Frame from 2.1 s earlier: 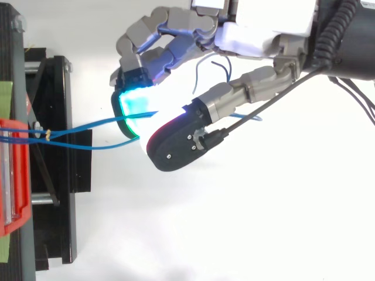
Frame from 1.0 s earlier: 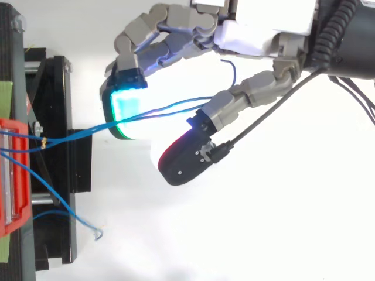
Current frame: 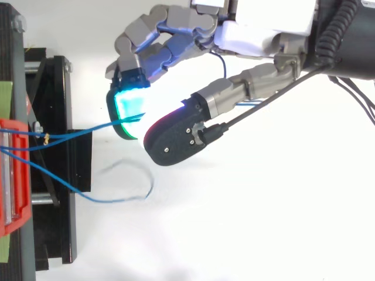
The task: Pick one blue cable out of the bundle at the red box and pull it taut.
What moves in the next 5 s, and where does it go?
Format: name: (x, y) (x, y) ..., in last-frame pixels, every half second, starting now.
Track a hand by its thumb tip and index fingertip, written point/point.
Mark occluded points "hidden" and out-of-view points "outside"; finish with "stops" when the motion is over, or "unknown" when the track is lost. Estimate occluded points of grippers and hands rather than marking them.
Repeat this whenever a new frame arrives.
plain blue cable: (94, 187) (87, 184) (90, 185) (91, 181) (90, 181) (88, 185) (91, 179) (90, 179) (90, 179) (90, 178) (89, 180)
robot hand: (146, 150)/(126, 135) (149, 154)/(127, 135) (147, 155)/(125, 135) (150, 160)/(124, 134) (155, 167)/(123, 134) (153, 162)/(124, 133) (149, 153)/(124, 131) (148, 155)/(125, 131) (148, 156)/(126, 131) (151, 160)/(126, 130) (151, 158)/(125, 130)

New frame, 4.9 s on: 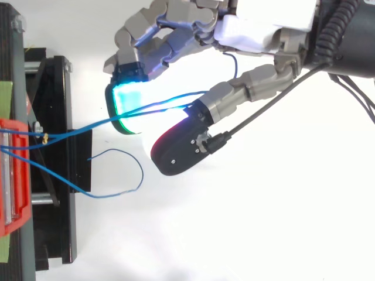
plain blue cable: (131, 115) (131, 115) (131, 116) (131, 117) (131, 117) (130, 118) (130, 118) (129, 118) (126, 118) (125, 120) (116, 133)
robot hand: (153, 162)/(125, 130) (142, 139)/(124, 129) (143, 143)/(125, 129) (144, 146)/(125, 129) (145, 150)/(125, 129) (149, 157)/(124, 129) (155, 164)/(123, 129) (145, 148)/(124, 129) (135, 142)/(118, 127) (137, 150)/(116, 127) (147, 161)/(118, 128)

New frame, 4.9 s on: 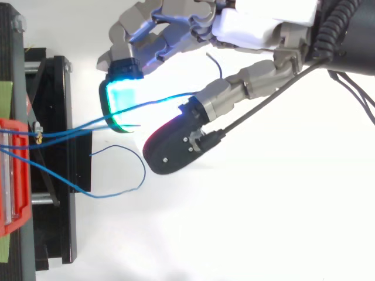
blue cable with yellow tag: (130, 109) (130, 109) (130, 109) (130, 109) (131, 109) (131, 110) (138, 102) (142, 85) stops
plain blue cable: (90, 180) (87, 165) (87, 168) (88, 169) (88, 168) (86, 171) (88, 169) (84, 170) stops
plain blue cable: (125, 126) (81, 162) (80, 160) (79, 158) (79, 158) (79, 159) (79, 157) (76, 160) stops
robot hand: (146, 160)/(118, 128) (152, 165)/(117, 128) (139, 146)/(116, 127) (131, 135)/(116, 127) (131, 136)/(116, 127) (132, 139)/(117, 127) (139, 125)/(131, 117) (150, 99)/(149, 94) (150, 101)/(149, 96) stops

